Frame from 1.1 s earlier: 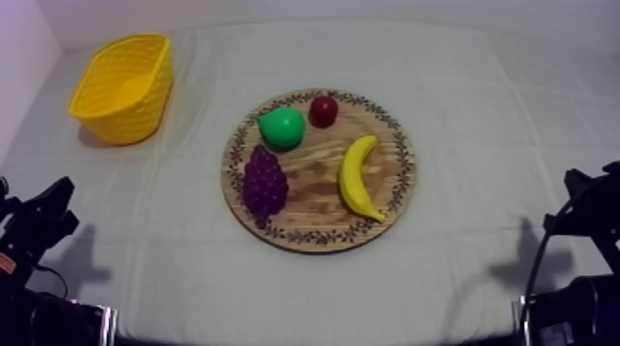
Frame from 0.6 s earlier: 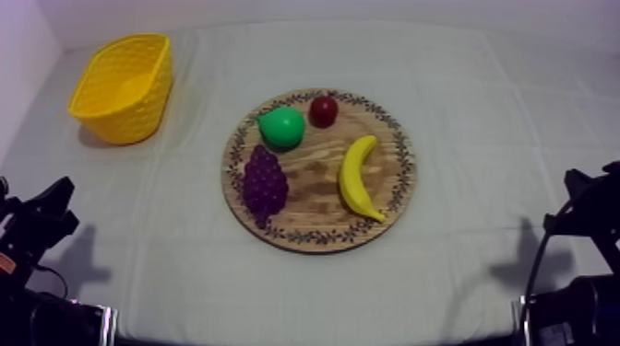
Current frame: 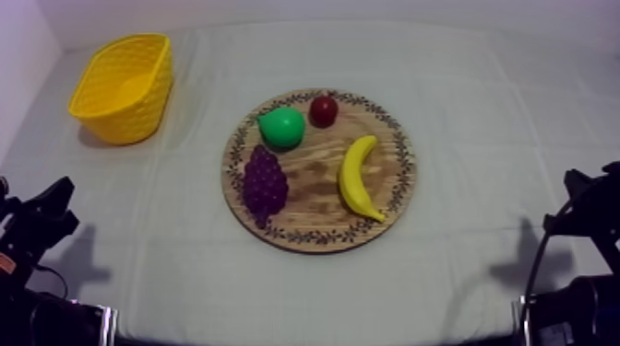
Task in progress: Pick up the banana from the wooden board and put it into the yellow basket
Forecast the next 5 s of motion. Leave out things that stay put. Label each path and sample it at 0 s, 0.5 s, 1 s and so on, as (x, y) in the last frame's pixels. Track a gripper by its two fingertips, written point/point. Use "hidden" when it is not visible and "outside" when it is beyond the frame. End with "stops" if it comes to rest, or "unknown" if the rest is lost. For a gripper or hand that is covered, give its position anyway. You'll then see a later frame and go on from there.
robot's left gripper: (71, 183)/(71, 183) (72, 181)/(72, 181) (51, 119)/(51, 119) (88, 0)/(88, 0) (254, 37)/(254, 37) (318, 108)/(318, 108) (319, 128)/(324, 129) (280, 132)/(342, 139) (294, 141)/(353, 149) (309, 152)/(360, 165) (320, 158)/(367, 171)

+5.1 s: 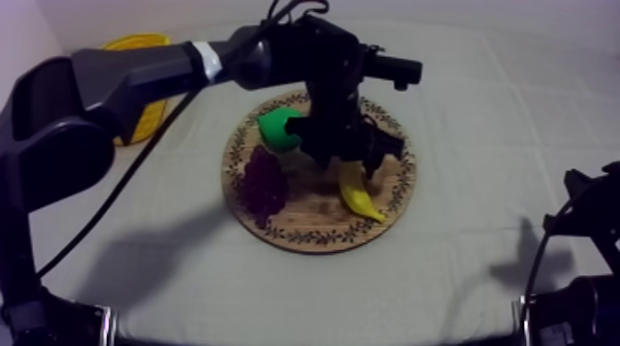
yellow banana: (356, 180) (349, 187) (290, 132) (217, 62) (165, 44) (126, 60) (118, 74) (118, 85) (118, 90) stops
robot's left gripper: (323, 159)/(367, 172) (333, 174)/(360, 184) (332, 154)/(356, 163) (241, 54)/(266, 58) (119, 27)/(141, 25) (105, 59)/(125, 57) (112, 76)/(131, 74) (109, 74)/(133, 71) (124, 62)/(127, 62) (90, 108)/(90, 108) (68, 173)/(68, 173)

